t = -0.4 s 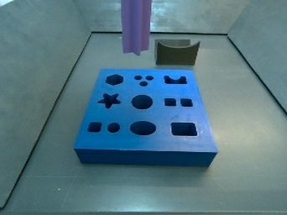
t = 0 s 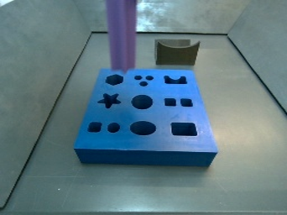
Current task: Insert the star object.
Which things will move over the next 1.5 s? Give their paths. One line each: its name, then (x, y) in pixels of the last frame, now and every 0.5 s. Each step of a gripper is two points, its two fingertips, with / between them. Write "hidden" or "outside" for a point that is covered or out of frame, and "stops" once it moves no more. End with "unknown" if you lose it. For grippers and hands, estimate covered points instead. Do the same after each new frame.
purple star peg: (122, 28) (107, 54) (104, 64) (104, 69)
robot gripper: outside (89, 41)/(118, 44) (90, 47)/(118, 50) (90, 53)/(118, 56)

